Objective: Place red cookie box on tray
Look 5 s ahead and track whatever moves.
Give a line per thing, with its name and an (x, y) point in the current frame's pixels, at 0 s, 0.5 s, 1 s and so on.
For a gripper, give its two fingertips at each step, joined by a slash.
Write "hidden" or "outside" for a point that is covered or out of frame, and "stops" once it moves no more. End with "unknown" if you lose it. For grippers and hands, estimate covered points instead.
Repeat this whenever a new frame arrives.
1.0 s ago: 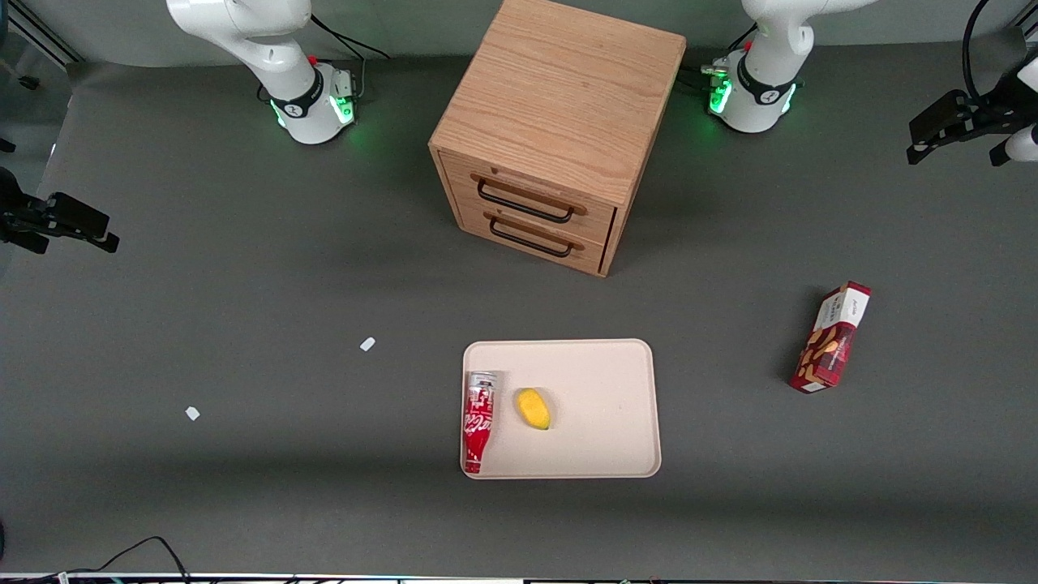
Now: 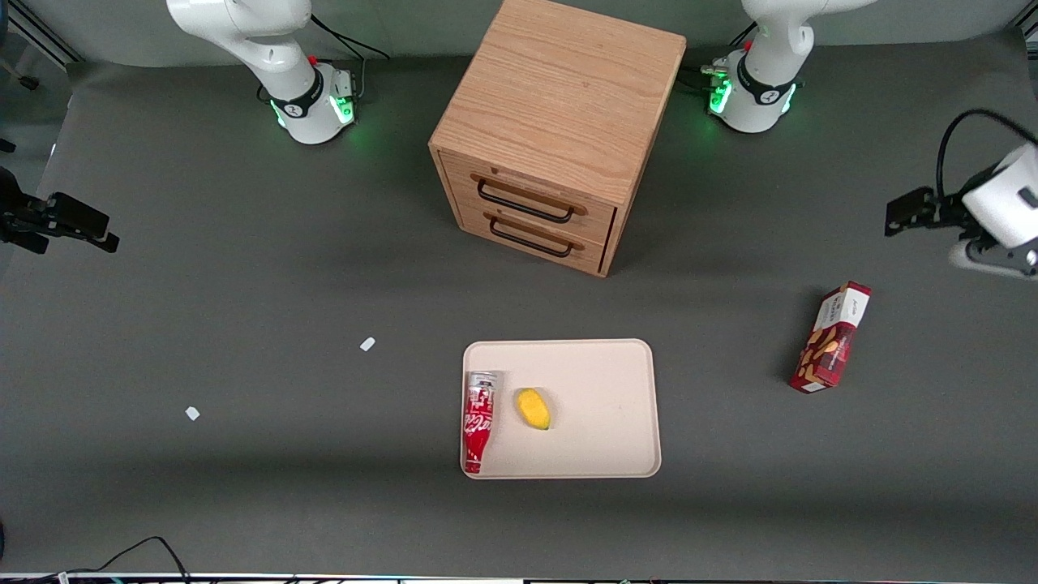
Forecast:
red cookie box: (830, 337) (830, 337) (830, 337) (830, 338) (830, 339) (833, 339) (862, 345) (818, 329) (704, 359) (654, 395) (641, 404)
gripper: (889, 232)/(957, 243) (863, 305)/(920, 322) (829, 328)/(877, 347) (812, 331)/(855, 348) (823, 339)/(833, 343) (827, 340)/(834, 343) (859, 347)/(867, 350) (811, 330)/(819, 332) (688, 355)/(696, 355) (646, 401)/(654, 401) (634, 405)/(641, 405)

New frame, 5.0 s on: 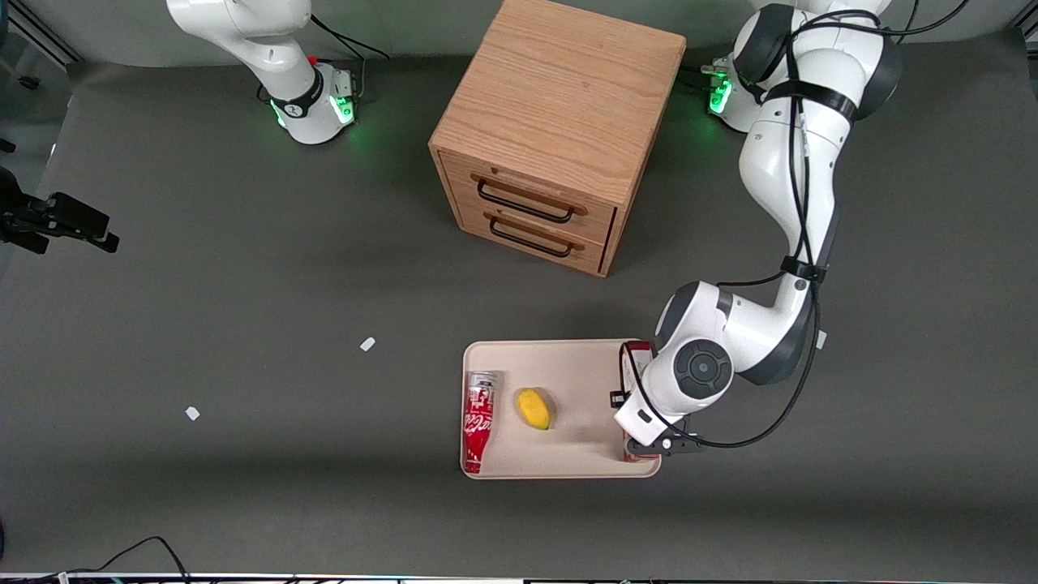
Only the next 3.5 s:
gripper: (633, 405)/(640, 404) (620, 410)/(649, 410) (612, 411)/(659, 411) (613, 415)/(660, 414) (668, 392)/(724, 384) (808, 301)/(873, 295) (914, 225)/(984, 219) (943, 167)/(1020, 159)

